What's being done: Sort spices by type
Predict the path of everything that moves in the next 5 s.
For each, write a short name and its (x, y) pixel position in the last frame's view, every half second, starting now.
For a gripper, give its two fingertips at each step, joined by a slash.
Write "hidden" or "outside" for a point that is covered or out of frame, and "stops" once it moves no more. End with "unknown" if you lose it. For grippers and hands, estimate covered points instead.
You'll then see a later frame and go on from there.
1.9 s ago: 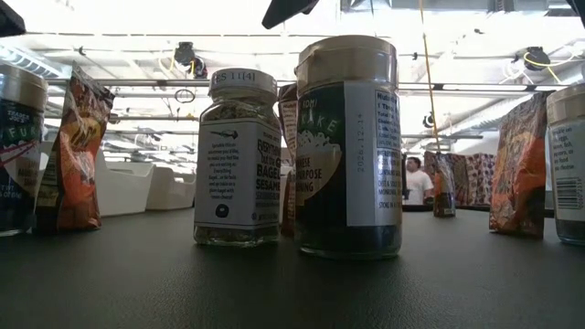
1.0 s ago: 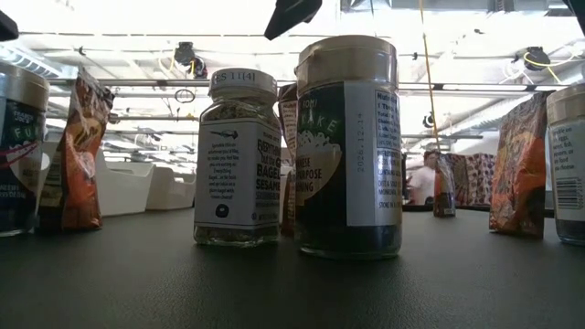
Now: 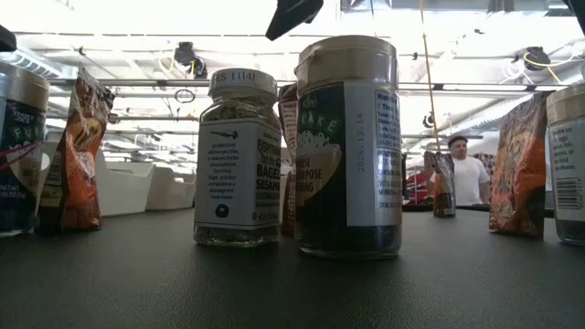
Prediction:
left gripper: (16, 48)/(9, 33) outside outside (207, 90)/(212, 78) (223, 122)/(233, 117) (244, 149)/(256, 146) (237, 142)/(251, 139) (216, 115)/(225, 105) (199, 90)/(202, 83) (185, 72)/(188, 79) (172, 54)/(175, 74)
right gripper: (270, 39)/(309, 22) (282, 51)/(312, 31) (329, 61)/(350, 53) (379, 71)/(390, 75) (385, 88)/(395, 90) (384, 96)/(393, 98) (383, 101)/(392, 102) (361, 94)/(372, 97) (326, 96)/(338, 100) (294, 114)/(308, 117) (263, 132)/(278, 134)

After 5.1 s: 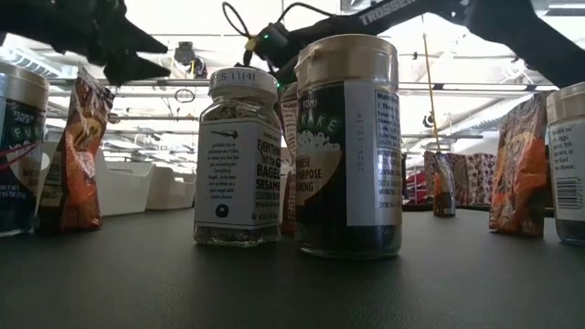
white-capped bagel seasoning jar: hidden hidden hidden hidden (257, 99) (264, 89) (293, 66) (293, 83) (285, 111) hidden hidden
left gripper: (168, 49)/(171, 73) (166, 54)/(172, 77) (166, 55)/(172, 78) (166, 55)/(172, 78) (166, 56)/(172, 79) (166, 56)/(172, 79) (168, 57)/(171, 80) (169, 59)/(171, 82) (171, 60)/(170, 83) stops
right gripper: (254, 137)/(270, 139) (249, 153)/(263, 154) (250, 157)/(261, 157) (250, 140)/(261, 140) (246, 77)/(267, 82) (253, 54)/(278, 59) (284, 32)/(310, 40) (280, 46)/(305, 56) (266, 71)/(289, 80) (274, 117)/(295, 120) (277, 144)/(297, 145)

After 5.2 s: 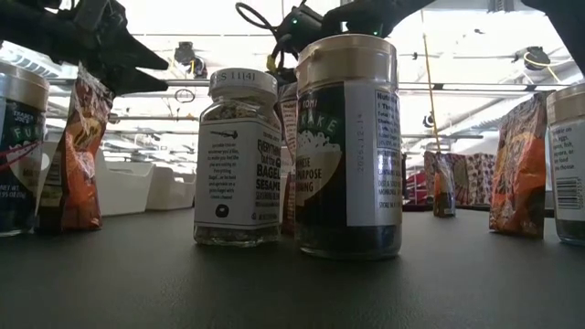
left gripper: (169, 66)/(168, 87) (169, 66)/(168, 87) (169, 66)/(168, 87) (169, 66)/(168, 87) (167, 62)/(169, 85) (163, 57)/(170, 82) (159, 53)/(169, 80) (155, 49)/(169, 77) stops
right gripper: (278, 154)/(298, 154) (277, 135)/(300, 136) (277, 115)/(301, 119) (275, 51)/(285, 71) (288, 5)/(300, 24) (280, 14)/(309, 17) (251, 38)/(296, 27) (222, 62)/(282, 36) (222, 74)/(277, 50) (229, 83)/(274, 65) (236, 91)/(271, 79)

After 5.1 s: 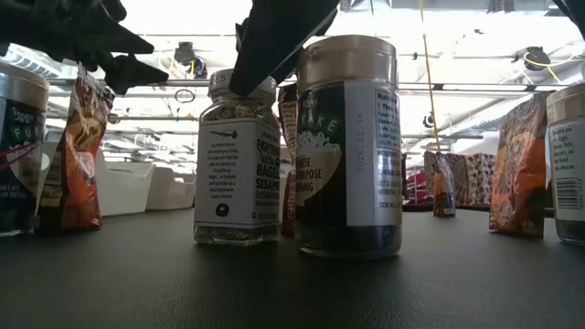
white-capped bagel seasoning jar: (238, 158) (226, 92) (254, 79) (267, 113) hidden hidden hidden hidden hidden hidden hidden
white plastic bin: (265, 185) (265, 185) (265, 185) (268, 185) (276, 186) (285, 186) stops
left gripper: (154, 48)/(169, 77) (154, 48)/(169, 77) (152, 50)/(168, 78) (151, 54)/(167, 80) (148, 58)/(165, 84) (147, 57)/(165, 84) (147, 57)/(165, 84) (147, 57)/(165, 84) (147, 57)/(165, 84) (149, 54)/(165, 84) (154, 53)/(165, 84)
right gripper: (238, 93)/(271, 82) (226, 33)/(261, 38) (253, 37)/(274, 37) (270, 100)/(286, 91) (284, 147)/(298, 142) (291, 154)/(305, 148) (291, 154)/(305, 148) (289, 155)/(308, 150) (287, 135)/(307, 128) (271, 88)/(281, 78) (283, 66)/(282, 55)

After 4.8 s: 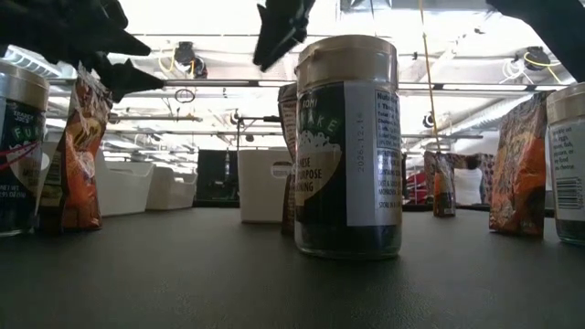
left gripper: (151, 51)/(165, 84) (158, 55)/(167, 84) (161, 48)/(170, 78) (165, 41)/(174, 73) (170, 47)/(178, 79) (173, 56)/(180, 86) (174, 59)/(180, 88) stops
right gripper: (261, 71)/(256, 60) (316, 59)/(321, 47) (415, 47)/(421, 27) (500, 66)/(481, 29) (537, 72)/(498, 26) (547, 83)/(501, 33) (565, 108)/(509, 52) (559, 111)/(504, 50) (556, 117)/(500, 65) (555, 119)/(510, 82) (557, 120)/(531, 99)

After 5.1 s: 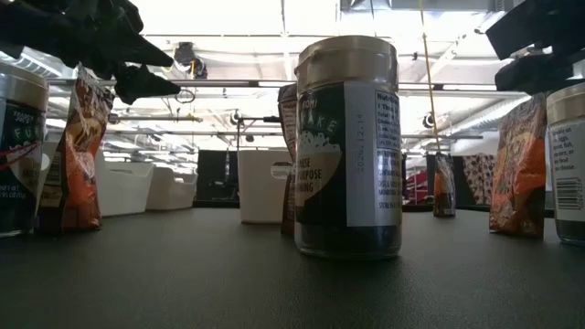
white-capped bagel seasoning jar: hidden hidden (548, 93) (361, 59) (286, 99) (284, 130) (282, 161) (282, 174) stops
orange and brown spice pouch: (519, 166) (519, 166) (519, 166) (453, 220) stops
right gripper: (558, 121)/(535, 102) (559, 121)/(538, 102) (567, 50)/(516, 50) (388, 27)/(366, 20) (309, 68)/(294, 61) (300, 98)/(299, 93) (291, 127)/(304, 124) (303, 131)/(322, 130) (329, 118)/(348, 117) (355, 105)/(375, 105) (382, 151)/(400, 146)

